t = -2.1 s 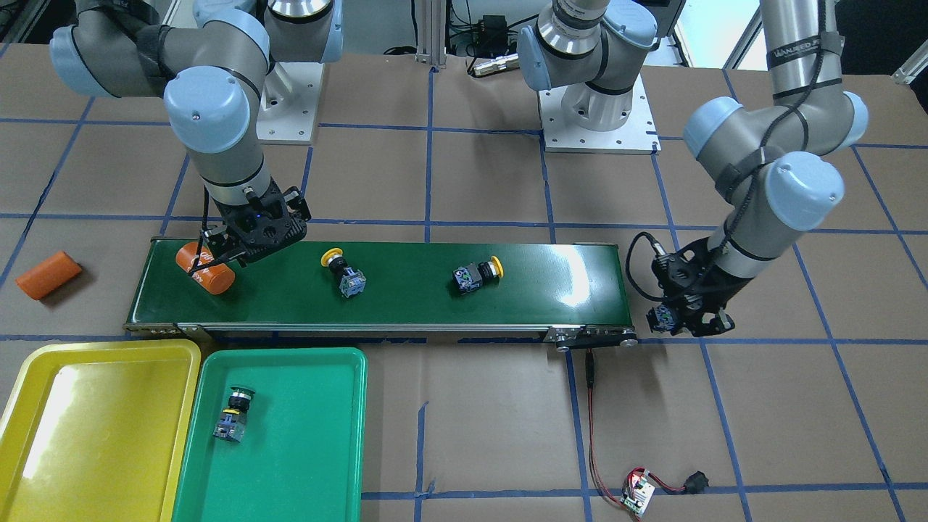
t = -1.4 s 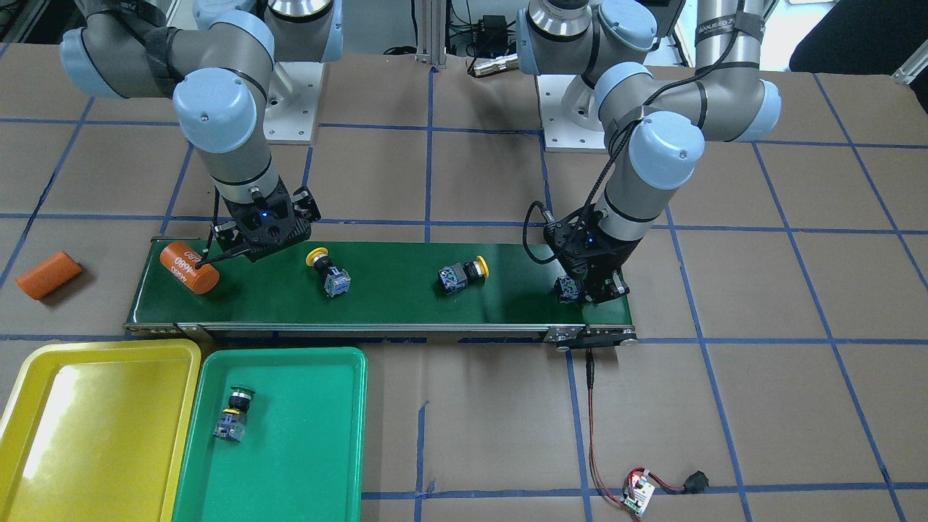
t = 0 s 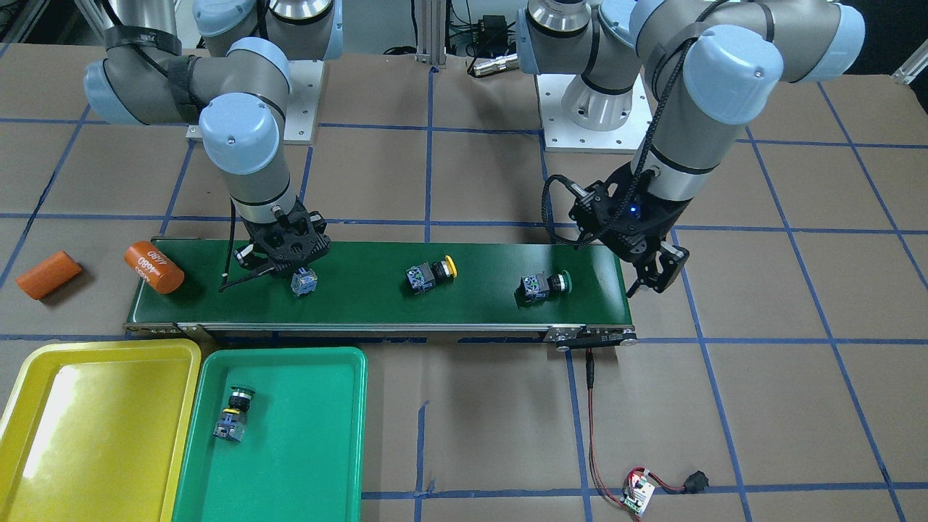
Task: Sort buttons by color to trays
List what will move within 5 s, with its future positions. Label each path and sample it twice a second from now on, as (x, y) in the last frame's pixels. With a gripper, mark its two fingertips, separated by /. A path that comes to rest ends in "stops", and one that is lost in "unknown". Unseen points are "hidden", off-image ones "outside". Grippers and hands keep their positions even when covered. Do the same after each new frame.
orange cylinder with white print: (154, 265) (139, 267) (112, 273) (83, 279) (65, 283) stops
plain orange cylinder: (48, 274) (48, 274) hidden hidden hidden (36, 257) stops
yellow push button: (299, 274) (271, 298) (217, 343) (159, 392) (113, 421) (85, 422) stops
yellow push button: (431, 274) (419, 274) (407, 274) (394, 274) (382, 274) (370, 274) (358, 273) (346, 273) (334, 273) (323, 273) (313, 273)
green push button: (545, 287) (532, 287) (521, 287) (510, 286) (498, 286) (485, 286) (473, 286) (461, 286) (450, 286) (438, 286) (427, 286)
robot's left gripper: (628, 292)/(581, 250) (675, 283)/(614, 257) (650, 229)/(584, 217) (648, 205)/(579, 201) (644, 208)/(575, 205) (642, 207)/(574, 205) (641, 200)/(573, 198) stops
robot's right gripper: (305, 262)/(282, 275) (280, 285)/(260, 294) (254, 359)/(232, 370) (201, 401)/(178, 411) (120, 404)/(95, 414) (132, 367)/(72, 390) (195, 284)/(135, 316) (232, 243)/(186, 282) (244, 245)/(202, 284) (253, 254)/(222, 298) (285, 264)/(275, 308)

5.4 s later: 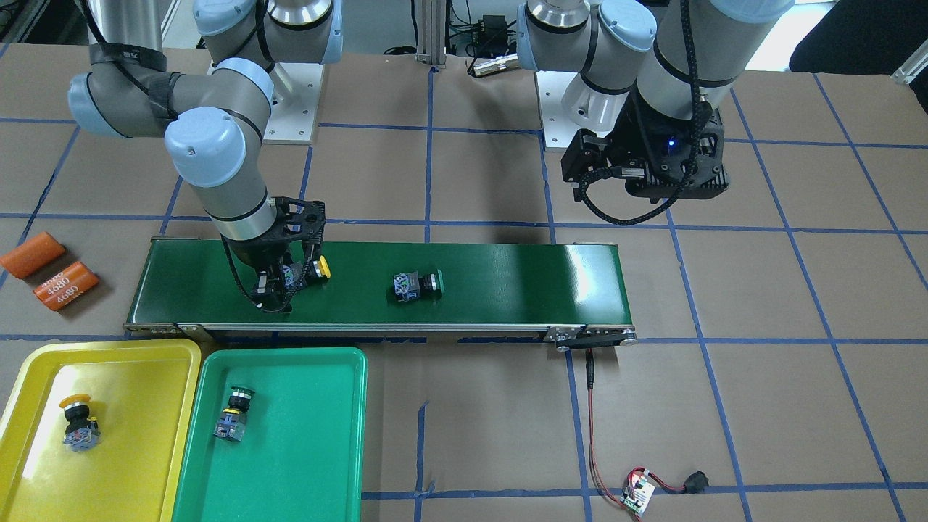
yellow push button: (304, 273) (267, 299) (230, 326) (203, 360) (180, 395) (157, 429) stops
green push button: (418, 286) (406, 286) (394, 286) (382, 286) (371, 286) (359, 286) (348, 285) (336, 284) (325, 283) (313, 284) (297, 303)
robot's right gripper: (292, 270)/(287, 309) (281, 283)/(277, 304) (226, 314)/(218, 337) (159, 377)/(145, 403) (142, 390)/(125, 418) (157, 338)/(117, 394) (228, 266)/(194, 316) (265, 253)/(244, 300) (285, 260)/(281, 307) (298, 268)/(298, 313) (300, 280)/(300, 305)

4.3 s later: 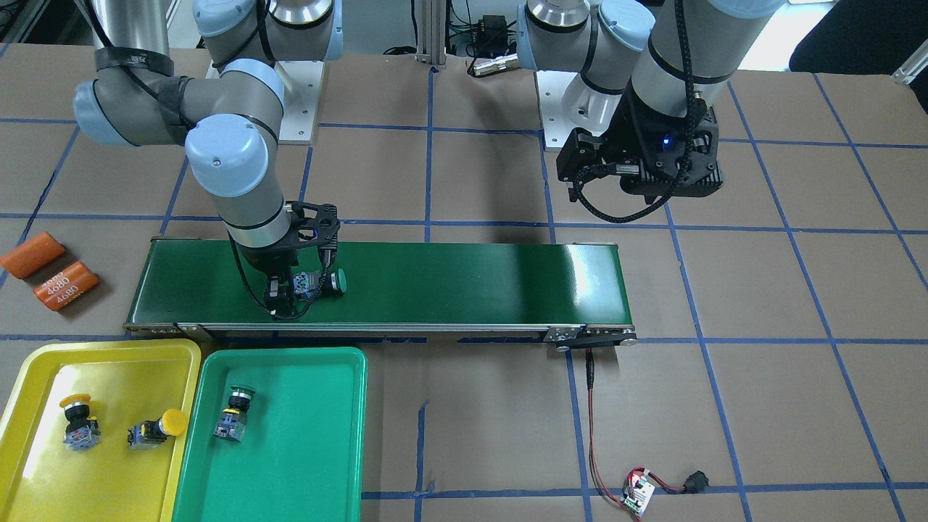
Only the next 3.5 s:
green push button: (319, 283) (305, 285) (288, 335) (270, 389) (272, 396) (274, 401) stops
robot's right gripper: (294, 267)/(292, 313) (300, 272)/(300, 310) (292, 295)/(291, 317) (268, 377)/(266, 402) (272, 365)/(258, 420) (268, 283)/(223, 337) (266, 189)/(189, 213) (279, 176)/(202, 177)

